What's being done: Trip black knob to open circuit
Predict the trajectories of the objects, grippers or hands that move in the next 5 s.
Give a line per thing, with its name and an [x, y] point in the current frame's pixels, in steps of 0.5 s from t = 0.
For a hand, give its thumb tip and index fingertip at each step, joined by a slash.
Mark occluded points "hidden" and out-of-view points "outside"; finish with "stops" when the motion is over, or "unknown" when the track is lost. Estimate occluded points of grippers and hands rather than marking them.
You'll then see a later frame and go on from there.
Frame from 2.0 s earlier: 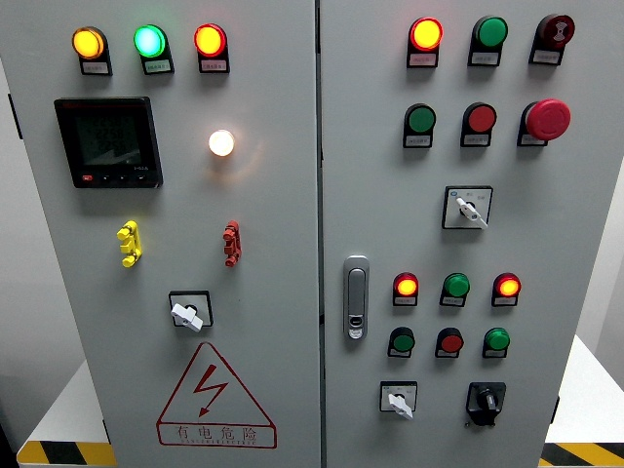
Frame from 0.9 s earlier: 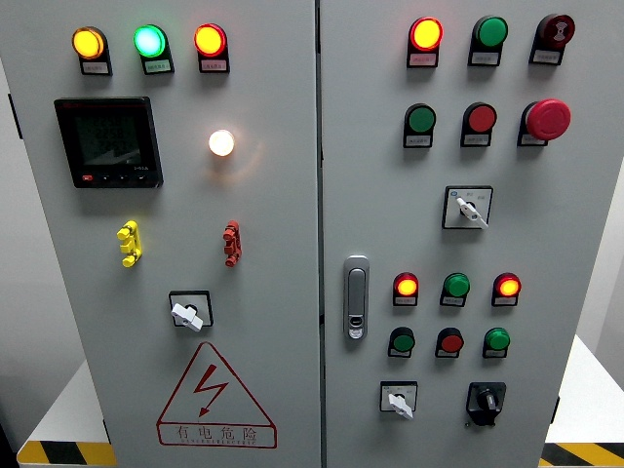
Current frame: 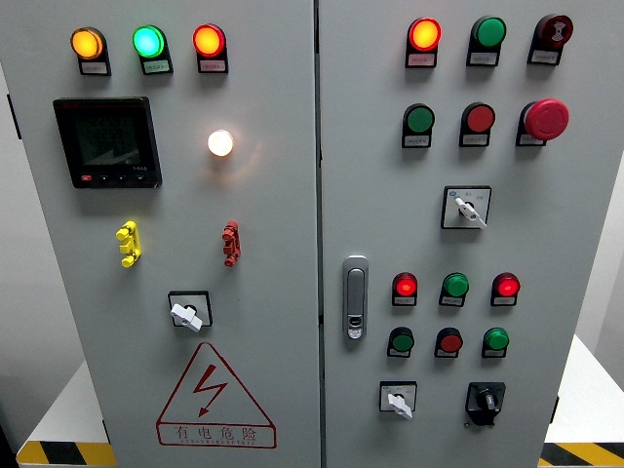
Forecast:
robot hand: outside outside outside outside outside outside [506, 466]/[513, 462] [500, 466]/[508, 438] [495, 466]/[502, 427] [490, 466]/[495, 421] [487, 465]/[492, 420]

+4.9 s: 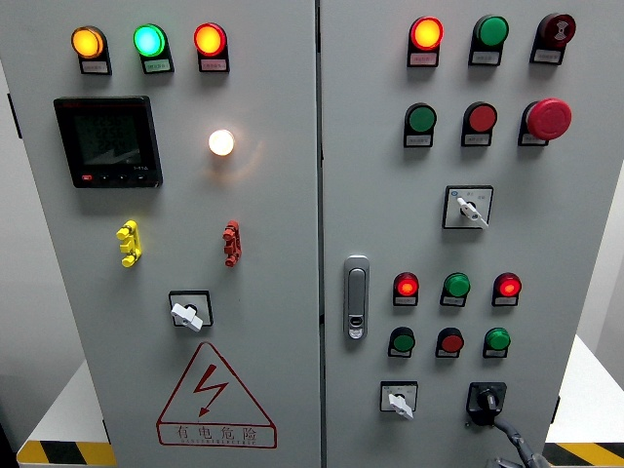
robot hand: [487, 465]/[492, 420] [486, 464]/[491, 419] [484, 466]/[489, 421] [477, 465]/[490, 417] [474, 465]/[488, 417] [471, 465]/[485, 417] [468, 465]/[482, 417] [466, 465]/[480, 417] [468, 466]/[478, 420] [483, 465]/[490, 418] [496, 466]/[501, 423]

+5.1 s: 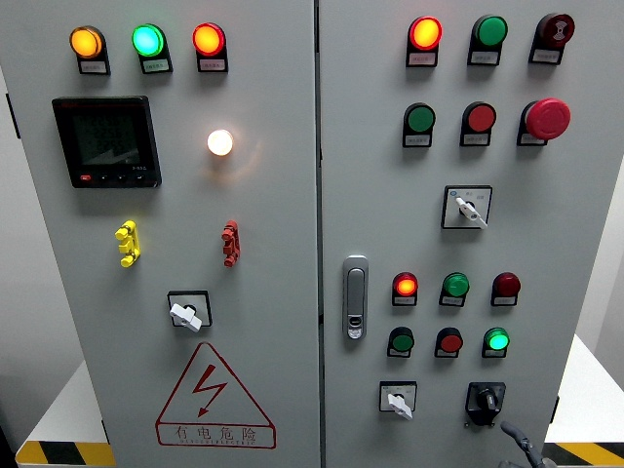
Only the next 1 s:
robot hand: [499, 466]/[504, 425] [492, 466]/[502, 438] [479, 464]/[503, 442]

